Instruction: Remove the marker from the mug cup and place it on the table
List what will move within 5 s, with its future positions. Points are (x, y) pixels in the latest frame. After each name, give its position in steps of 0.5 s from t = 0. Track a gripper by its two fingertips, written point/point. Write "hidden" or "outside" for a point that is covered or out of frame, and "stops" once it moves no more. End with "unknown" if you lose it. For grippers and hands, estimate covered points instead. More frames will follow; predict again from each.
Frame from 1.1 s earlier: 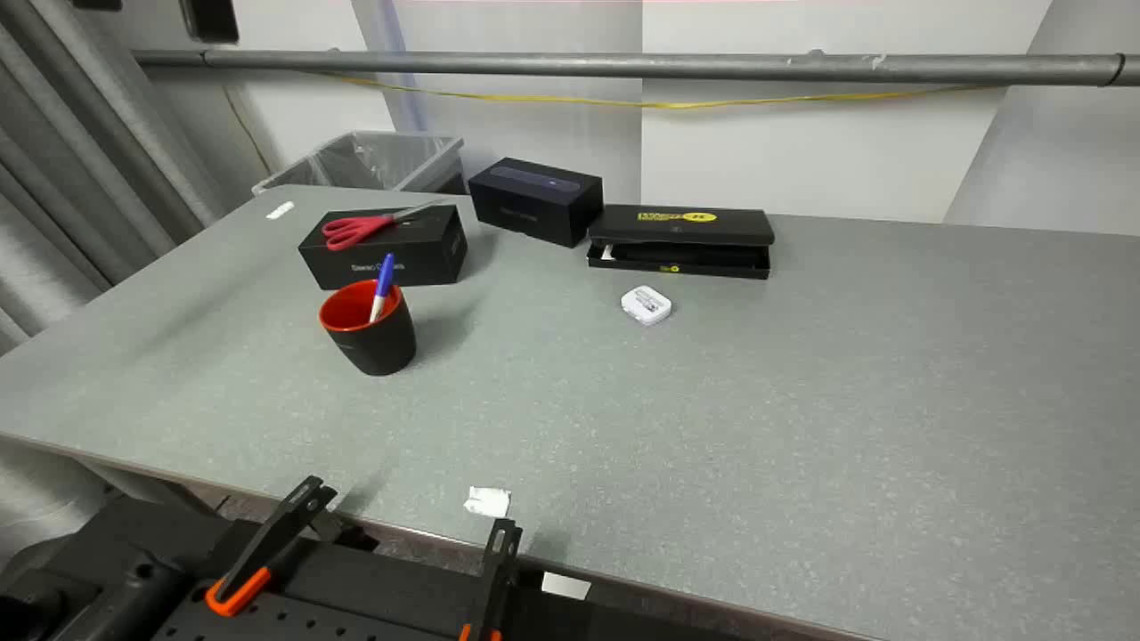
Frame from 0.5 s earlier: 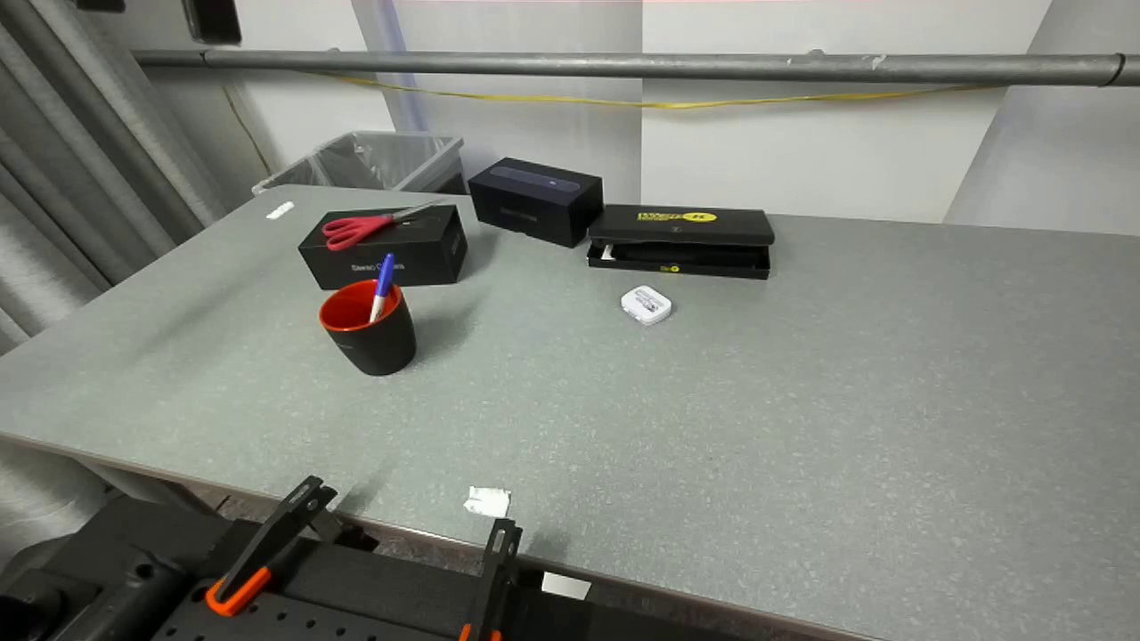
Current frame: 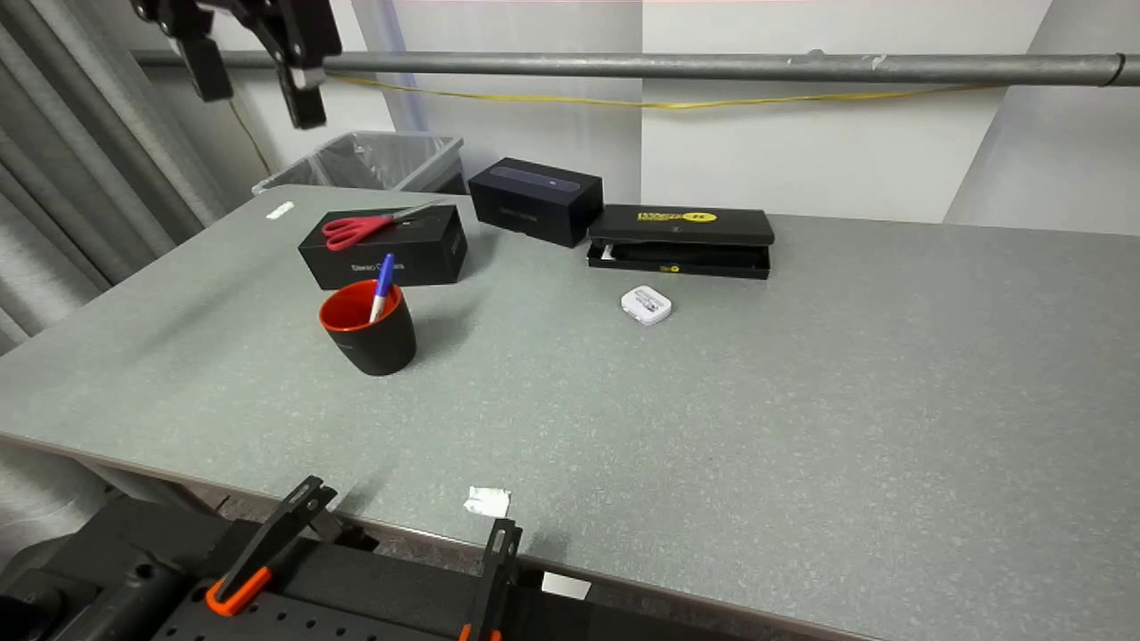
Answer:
blue-capped marker: (378, 304) (378, 304) (378, 304) (378, 304) (378, 304) (378, 304) (378, 304) (404, 277) (430, 249) (458, 236) (492, 285)
robot gripper: (217, 98)/(308, 125) (285, 187)/(355, 212) (290, 189)/(358, 214) (320, 221)/(381, 243) (348, 251)/(401, 269) (364, 260)/(399, 273) (381, 269)/(397, 276) (417, 236)/(432, 245) (452, 204)/(466, 214) (488, 190)/(500, 200) (526, 248)/(535, 257)

